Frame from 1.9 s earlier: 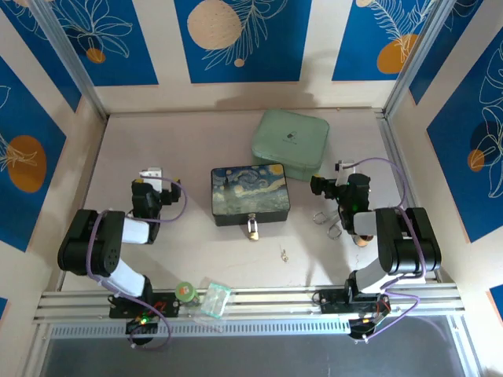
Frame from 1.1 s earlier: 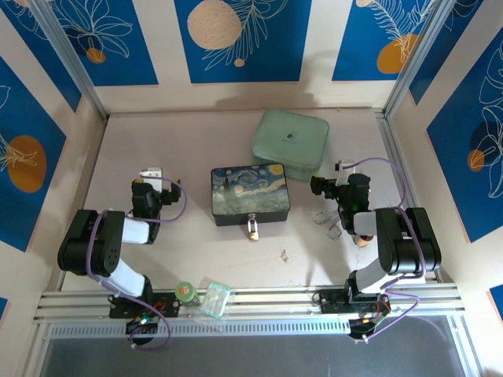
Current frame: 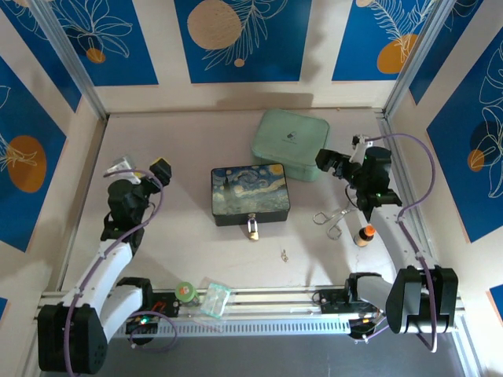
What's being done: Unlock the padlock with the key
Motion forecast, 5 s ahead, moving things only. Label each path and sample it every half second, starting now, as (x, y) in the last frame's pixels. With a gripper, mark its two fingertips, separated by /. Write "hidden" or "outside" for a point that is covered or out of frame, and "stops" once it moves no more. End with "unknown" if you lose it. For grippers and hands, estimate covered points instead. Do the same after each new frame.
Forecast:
robot's left gripper: (138, 171)/(161, 160) (199, 190)/(223, 185) (224, 218)/(250, 216) (226, 219)/(252, 217) (225, 219)/(251, 216) (234, 220)/(252, 217) (245, 221)/(258, 214) (251, 219)/(258, 214) (246, 220)/(255, 215) (240, 217)/(248, 211) (253, 220)/(254, 219)
robot's right gripper: (321, 153)/(344, 158) (282, 209)/(303, 209) (281, 246)/(294, 246) (284, 259)/(292, 258) (288, 259)/(292, 259) (286, 253)/(286, 253) (268, 242)/(268, 242) (262, 233)/(262, 233) (259, 233)/(260, 233) stops

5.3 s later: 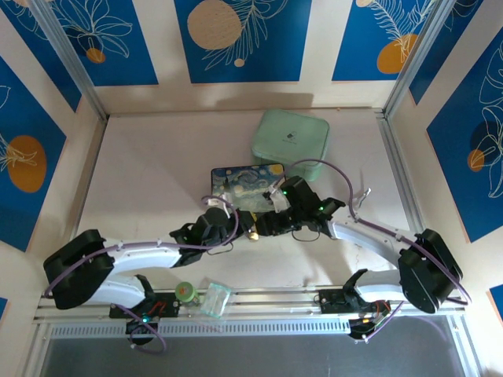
small key: (254, 219) (253, 207) (250, 202) (249, 202) (248, 203) (251, 207) (263, 218) (272, 226) (274, 230) (275, 232) (273, 234)
robot's left gripper: (254, 217)/(254, 217) (251, 201)/(251, 201) (252, 195)/(252, 195) (249, 195)/(249, 195) (250, 195)/(250, 195) (234, 200)/(249, 192) (236, 222)/(249, 219) (248, 229)/(262, 229) (249, 228)/(261, 228) (252, 230)/(259, 230) (255, 230)/(258, 229)
robot's right gripper: (256, 229)/(262, 227) (259, 198)/(264, 199) (254, 201)/(256, 200) (252, 204)/(254, 204) (252, 203)/(252, 203) (256, 207)/(256, 207) (270, 220)/(270, 220) (278, 228)/(278, 228) (279, 230)/(279, 230) (280, 233)/(280, 233) (278, 235)/(278, 235)

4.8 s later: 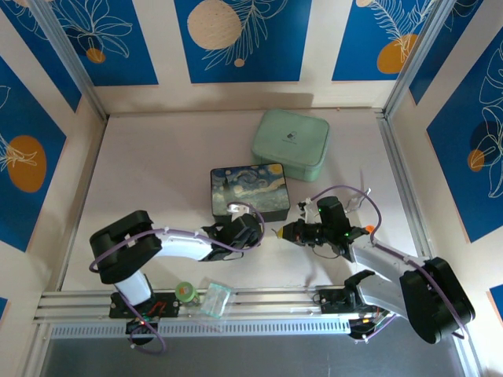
small key: (275, 232) (270, 237) (265, 236) (264, 234) (262, 232) stops
robot's left gripper: (254, 230)/(258, 230) (255, 228)/(257, 227) (251, 224)/(252, 223) (252, 223)/(253, 222) (253, 221)/(254, 220) (254, 220)/(255, 219) (254, 219)/(255, 218) (255, 219)/(256, 218) (254, 218)/(255, 217) (253, 218)/(254, 217) (252, 222)/(253, 221)
robot's right gripper: (280, 233)/(280, 233) (273, 238)/(274, 238) (269, 237)/(269, 237) (266, 235)/(266, 235) (265, 233)/(265, 233) (267, 229)/(267, 229) (266, 229)/(266, 229) (263, 226)/(263, 226) (263, 224)/(263, 224) (261, 224)/(262, 226) (267, 225)/(275, 230)

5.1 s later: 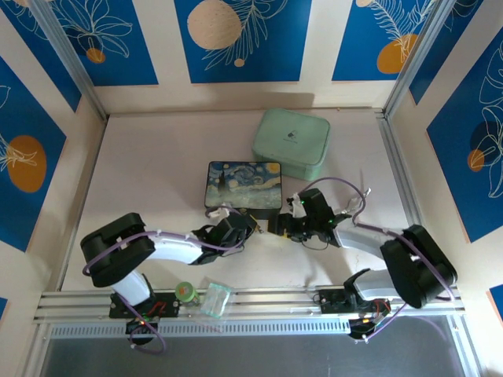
small key: (260, 230) (255, 232) (254, 231) (254, 231) (256, 230) (255, 232) (253, 235) (251, 237) (251, 236) hidden hidden
robot's left gripper: (252, 222)/(253, 221) (248, 223)/(249, 222) (248, 223)/(250, 222) (249, 223)/(250, 222) (251, 222)/(252, 221) (250, 224)/(251, 223) (248, 226)/(249, 225) (246, 228)/(248, 228) (244, 227)/(247, 226) (238, 231)/(244, 230) (232, 234)/(239, 234)
robot's right gripper: (268, 229)/(279, 232) (262, 238)/(269, 232) (254, 234)/(257, 231) (255, 233)/(257, 231) (258, 231)/(260, 230) (260, 227)/(263, 226) (261, 227)/(267, 224) (259, 224)/(266, 221) (258, 208)/(267, 205) (263, 204)/(272, 201) (263, 204)/(272, 201)

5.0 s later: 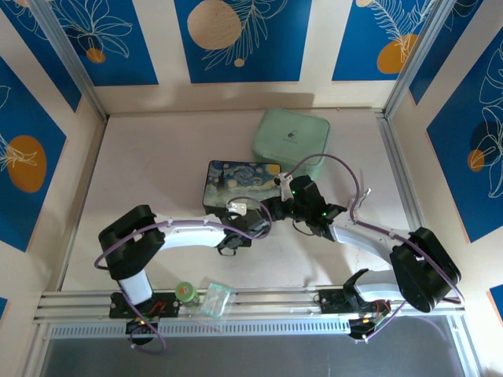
robot's left gripper: (232, 234)/(239, 234) (233, 235)/(241, 236) (234, 236)/(243, 237) (220, 223)/(249, 228) (196, 189)/(225, 199) (193, 191)/(221, 204) (193, 194)/(220, 206) stops
robot's right gripper: (263, 204)/(272, 201) (263, 203)/(272, 201) (263, 203)/(273, 201) (262, 206)/(282, 202) (248, 226)/(267, 219) (234, 228)/(246, 224) (233, 233)/(242, 229) (236, 230)/(239, 229) (229, 231)/(244, 225) (229, 226)/(239, 222) (239, 225)/(244, 224)

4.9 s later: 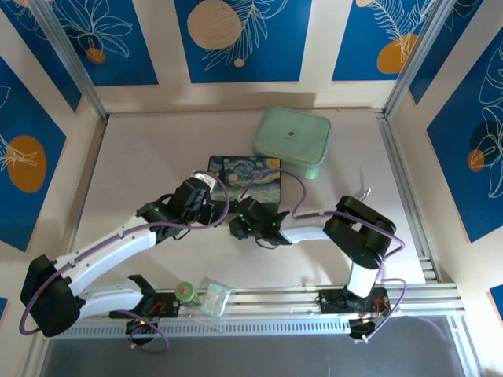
Starry Night tin box: (243, 185) (244, 185) (249, 188) (250, 186) (247, 184) (245, 181) (244, 181) (241, 181) (234, 181) (231, 180) (229, 179)
brass padlock: hidden (244, 224) (251, 223) (255, 221) (258, 219) (265, 214) (268, 210) (271, 212) (273, 222) (278, 229) (279, 233)
small key: hidden (243, 236) (248, 237) (251, 233) (254, 229) (259, 223) (260, 221) hidden (270, 236) (274, 238) (276, 241)
robot's left gripper: (192, 196)/(220, 206) (209, 189)/(229, 210) (225, 193)/(234, 212) (230, 198)/(238, 214) (232, 202)/(238, 217) (236, 205)/(242, 219) (236, 205)/(243, 218) (231, 205)/(238, 215) (216, 201)/(230, 220) (200, 202)/(220, 221) (188, 198)/(211, 213)
robot's right gripper: (235, 224)/(240, 223) (246, 224)/(248, 224) (253, 227)/(254, 227) (256, 221)/(257, 222) (260, 219)/(261, 219) (266, 212)/(267, 213) (273, 203)/(273, 203) (269, 211)/(270, 212) (271, 227)/(272, 227) (276, 230)/(279, 232) (283, 233)/(284, 234)

